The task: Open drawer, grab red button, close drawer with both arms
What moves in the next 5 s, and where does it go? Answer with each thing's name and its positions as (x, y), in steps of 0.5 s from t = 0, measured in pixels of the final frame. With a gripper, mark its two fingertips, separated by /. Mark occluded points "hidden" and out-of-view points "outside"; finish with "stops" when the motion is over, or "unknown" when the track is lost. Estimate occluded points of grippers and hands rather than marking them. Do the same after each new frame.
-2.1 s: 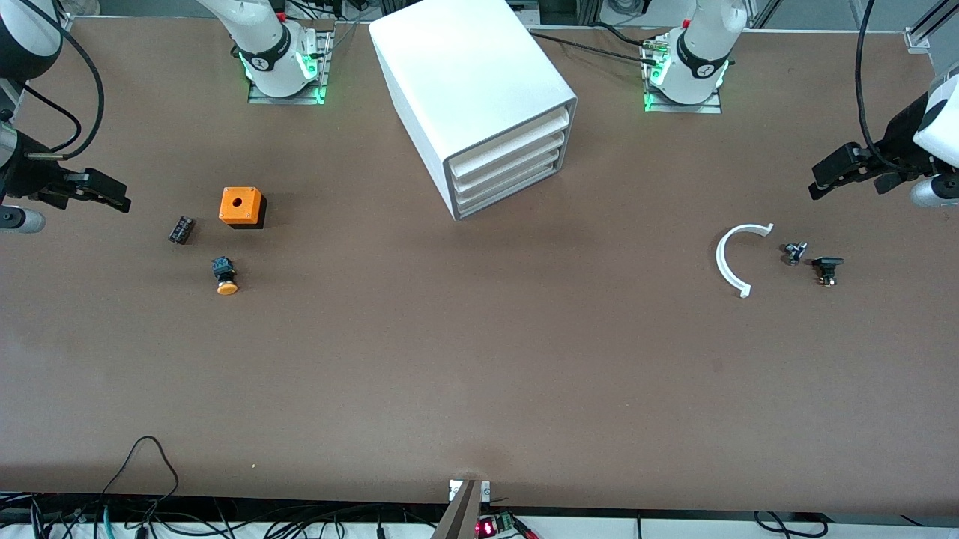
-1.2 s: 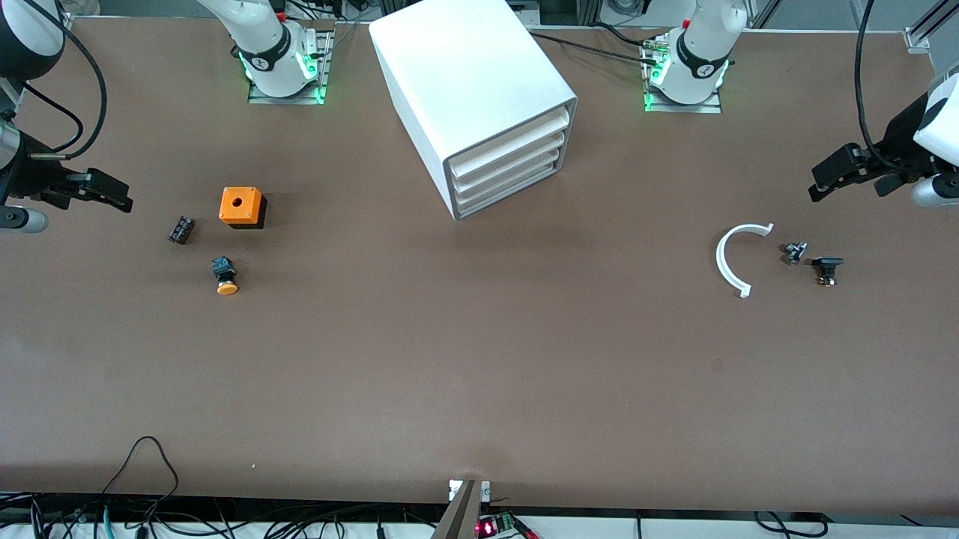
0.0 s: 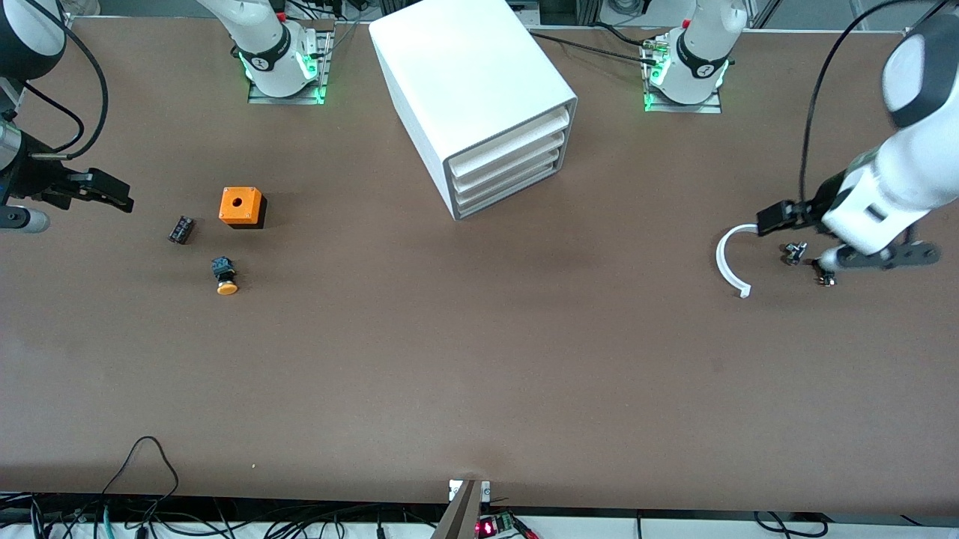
white drawer: (481, 109) (481, 109) (481, 109) (481, 109) (481, 110) (481, 112) (504, 152) (528, 192) (535, 202) stops
red push button: hidden hidden hidden hidden hidden hidden (526, 189) (534, 202) (541, 213) stops
robot's left gripper: (758, 232)/(812, 230) (688, 241)/(733, 243) (607, 217)/(633, 227) (551, 168)/(564, 184) (533, 144)/(542, 158) (531, 143)/(533, 147) (550, 178)/(551, 180) (579, 218)/(581, 220) (588, 237)/(600, 248) (635, 266)/(660, 287) (707, 268)/(740, 292)
robot's right gripper: (71, 204)/(128, 207) (72, 204)/(129, 207) (72, 204)/(129, 207) (72, 204)/(129, 207) (72, 203)/(130, 206) (99, 206)/(154, 207) (188, 222)/(240, 211) (277, 264)/(321, 237) (408, 267)/(439, 227) (488, 242)/(500, 197) (528, 230)/(532, 189)

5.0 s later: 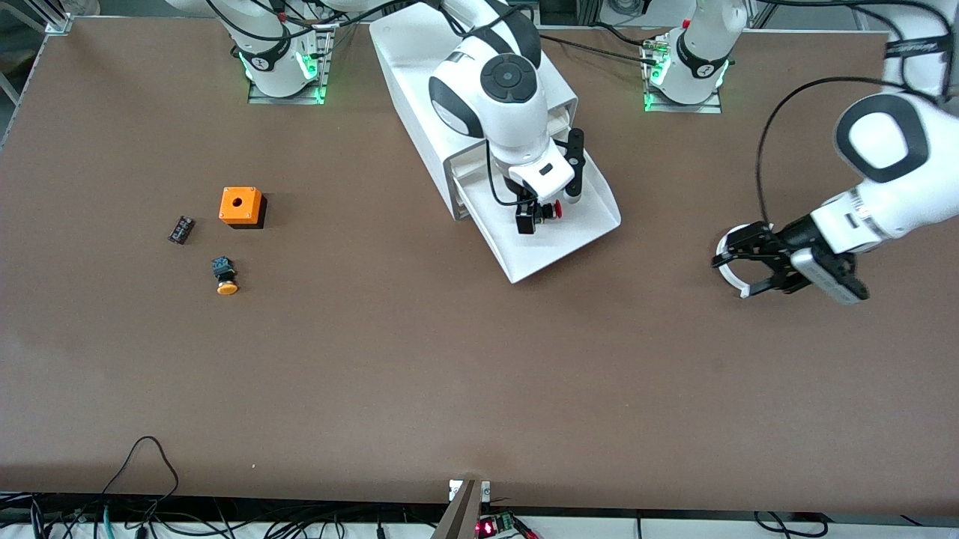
red push button: (541, 213) (541, 213) (541, 213) (531, 221) (506, 245) (480, 268) (427, 291) (323, 295) (261, 292) (259, 291) (269, 284)
robot's left gripper: (714, 266)/(748, 291) (791, 236)/(838, 261) (831, 209)/(888, 218) (818, 205)/(878, 201) (820, 206)/(881, 200) (821, 206)/(882, 200) (818, 216)/(878, 210) (754, 259)/(806, 253) (668, 281)/(711, 270) (590, 286)/(624, 268) (554, 265)/(586, 247)
robot's right gripper: (529, 229)/(533, 188) (531, 230)/(530, 191) (534, 228)/(530, 190) (532, 220)/(530, 204) (536, 223)/(535, 206) (497, 256)/(504, 238) (399, 295)/(416, 281) (301, 279)/(322, 272) (245, 272)/(264, 271) (251, 278)/(269, 278) (259, 272)/(276, 270)

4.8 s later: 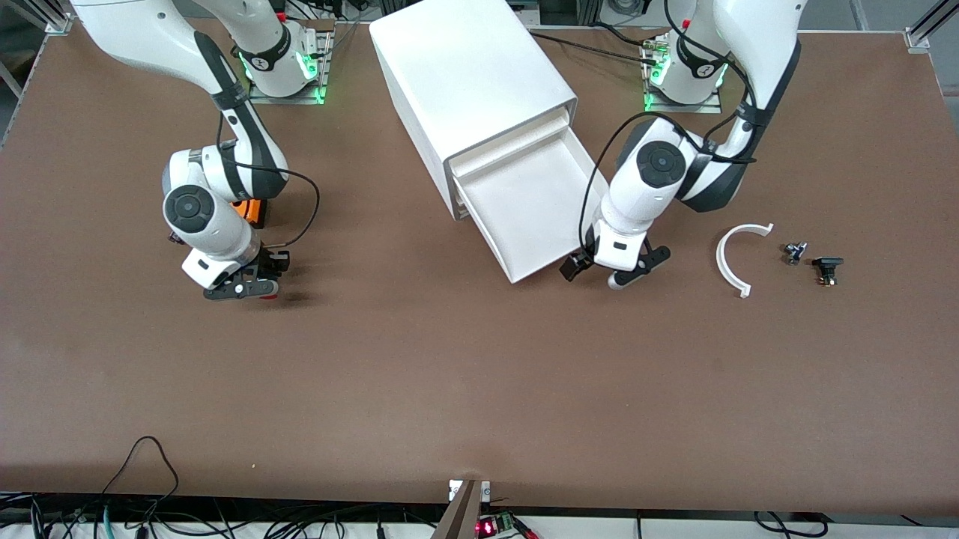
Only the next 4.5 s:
white drawer: (535, 202) (516, 170) (499, 141) (487, 120) (481, 109) stops
robot's left gripper: (567, 276)/(599, 257) (531, 246)/(561, 225) (513, 213)/(544, 194) (509, 192)/(542, 176) (503, 185)/(537, 170) (585, 254)/(612, 230) (726, 258)/(763, 242) (792, 217)/(848, 211) (812, 197)/(877, 207) (813, 197)/(879, 208)
robot's right gripper: (258, 274)/(276, 273) (252, 275)/(277, 271) (237, 275)/(282, 270) (202, 255)/(256, 253) (166, 214)/(227, 223) (79, 215)/(137, 232) (72, 203)/(131, 212) (82, 172)/(140, 177) (85, 170)/(142, 173) (80, 156)/(138, 159)

